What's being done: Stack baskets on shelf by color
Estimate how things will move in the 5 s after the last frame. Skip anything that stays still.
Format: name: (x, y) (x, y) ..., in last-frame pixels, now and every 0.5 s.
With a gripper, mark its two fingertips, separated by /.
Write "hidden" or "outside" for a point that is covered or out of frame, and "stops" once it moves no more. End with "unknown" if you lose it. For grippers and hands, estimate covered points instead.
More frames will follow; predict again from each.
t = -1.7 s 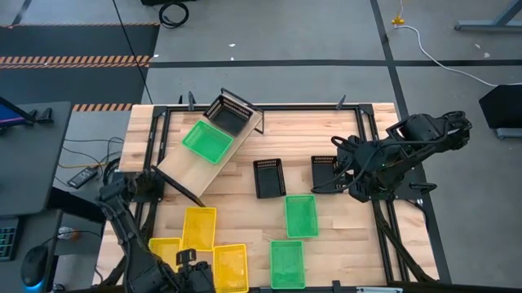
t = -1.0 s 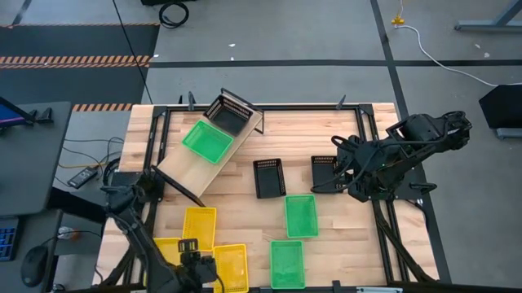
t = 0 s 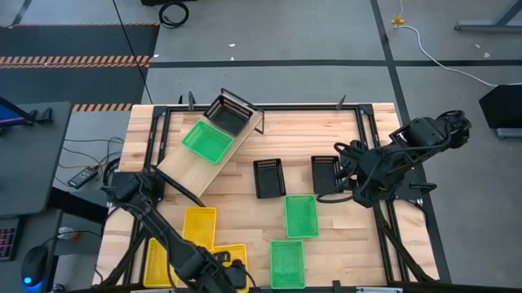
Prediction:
yellow plastic basket: (231, 269) (231, 269) (231, 266) (232, 258) (236, 237) (242, 202) (249, 167) (235, 161) (222, 154) (214, 157) (207, 163)
robot's left gripper: (231, 289)/outside (229, 291)/outside (236, 288)/outside (246, 280)/(247, 281) (249, 257)/(249, 258) (250, 208)/(250, 208) (243, 171)/(243, 172) (225, 151)/(225, 151) (213, 158)/(213, 159) (210, 185)/(210, 186) (208, 178)/(208, 179)
robot's right gripper: (336, 189)/(336, 179) (337, 189)/(337, 180) (337, 189)/(337, 179) (337, 189)/(337, 179) (336, 187)/(335, 177) (333, 179)/(331, 169) (331, 176)/(330, 165) stops

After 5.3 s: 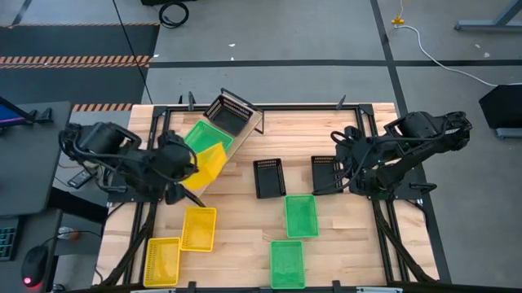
yellow plastic basket: (203, 166) (193, 169) (183, 171) (192, 171) (201, 174) (206, 168) (212, 161) (212, 157) (194, 167) (194, 167) (191, 172)
robot's left gripper: (197, 171)/(197, 172) (183, 172)/(183, 172) (182, 179)/(182, 179) (180, 186)/(180, 186) (180, 185)/(181, 185) (182, 183)/(182, 183) (184, 168)/(184, 168) (190, 165)/(191, 165) (192, 163)/(192, 163) (191, 171)/(191, 171) (197, 175)/(200, 179)
robot's right gripper: (332, 174)/(331, 163) (333, 173)/(332, 163) (332, 171)/(332, 160) (332, 171)/(332, 161) (333, 171)/(332, 161) (333, 171)/(332, 161) (333, 171)/(332, 160) (308, 169)/(307, 158) (254, 190)/(253, 179) (257, 189)/(256, 178) (257, 174)/(256, 164)

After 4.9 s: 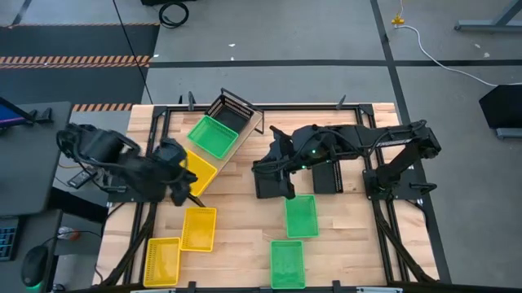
black plastic basket: (269, 178) (269, 178) (269, 178) (269, 178) (269, 178) (269, 178) (269, 178) (271, 176) (273, 163) (270, 145) (266, 155)
robot's left gripper: (196, 176)/(198, 179) (205, 168)/(212, 176) (218, 151)/(222, 160) (222, 153)/(224, 162) (222, 154)/(224, 162) (216, 163)/(220, 170) (212, 172)/(215, 178) (210, 177)/(214, 182) (211, 172)/(215, 178) (212, 166)/(216, 172) (235, 149)/(235, 157)
robot's right gripper: (256, 177)/(255, 167) (270, 167)/(270, 157) (283, 168)/(286, 159) (279, 189)/(283, 176) (279, 195)/(281, 181) (274, 205)/(274, 192) (274, 208)/(274, 197) (273, 196)/(273, 196) (277, 181)/(277, 180) (276, 161)/(276, 161) (274, 177)/(274, 177)

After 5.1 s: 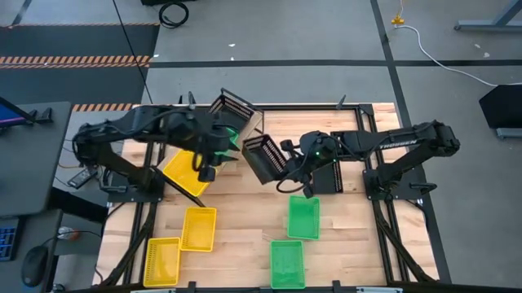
black plastic basket: (265, 159) (267, 162) (267, 166) (266, 162) (264, 154) (255, 128) (242, 104) (233, 100) (233, 105) (234, 108) (235, 110)
robot's left gripper: (240, 151)/(239, 160) (254, 156)/(248, 170) (260, 156)/(253, 168) (254, 167)/(254, 168) (251, 164)/(251, 164) (241, 136)/(241, 137) (228, 111)/(228, 112) (219, 105)/(218, 106) (223, 112)/(222, 113) (224, 116)/(223, 117) (224, 116)/(222, 119)
robot's right gripper: (275, 180)/(275, 179) (277, 184)/(277, 183) (278, 188)/(278, 188) (275, 187)/(274, 186) (270, 181)/(268, 170) (274, 172)/(272, 158) (281, 172)/(279, 159) (281, 172)/(280, 159) (281, 170)/(280, 158) stops

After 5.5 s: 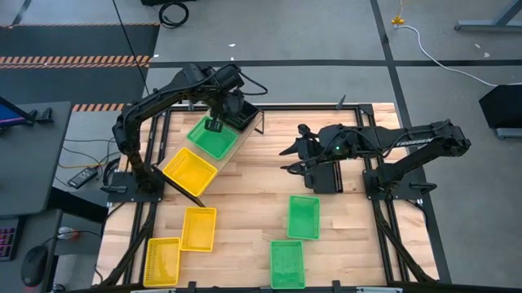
robot's left gripper: (228, 108)/(227, 113) (230, 114)/(230, 114) (231, 117)/(230, 119) (229, 124)/(229, 124) (237, 115)/(237, 116) (248, 122)/(248, 129) (246, 123)/(248, 131) (236, 131)/(238, 139) (238, 129)/(240, 136) (252, 133)/(254, 141) (273, 183)/(272, 192)
robot's right gripper: (280, 167)/(280, 155) (280, 165)/(280, 152) (280, 165)/(280, 152) (281, 165)/(281, 153) (281, 159)/(281, 147) (294, 146)/(295, 134) (297, 148)/(299, 136) (298, 150)/(300, 138) (298, 150)/(300, 138) (310, 162)/(313, 153) (323, 191)/(327, 183)

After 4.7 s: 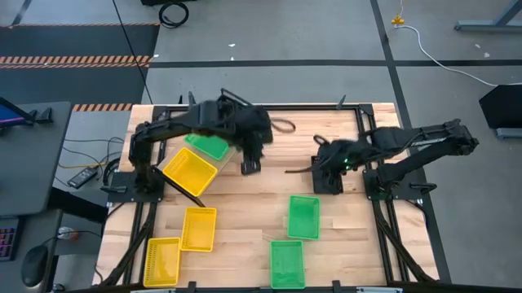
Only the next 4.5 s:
yellow plastic basket: (199, 229) (199, 229) (199, 229) (199, 229) (199, 229) (199, 229) (202, 227) (212, 229) (228, 208) (231, 176)
robot's left gripper: (263, 150)/(263, 158) (272, 204)/(271, 212) (241, 222)/(241, 230) (214, 242)/(214, 251) (198, 249)/(199, 257) (193, 251)/(192, 259) (196, 243)/(195, 251) (207, 249)/(207, 249) (226, 230)/(226, 231) (222, 194)/(222, 195)
robot's right gripper: (315, 179)/(317, 170) (325, 192)/(329, 185) (324, 205)/(326, 197) (328, 211)/(329, 202) (328, 216)/(328, 206) (328, 215)/(329, 206) (327, 214)/(328, 205) (327, 214)/(328, 205) (324, 210)/(326, 200) (324, 209)/(325, 199)

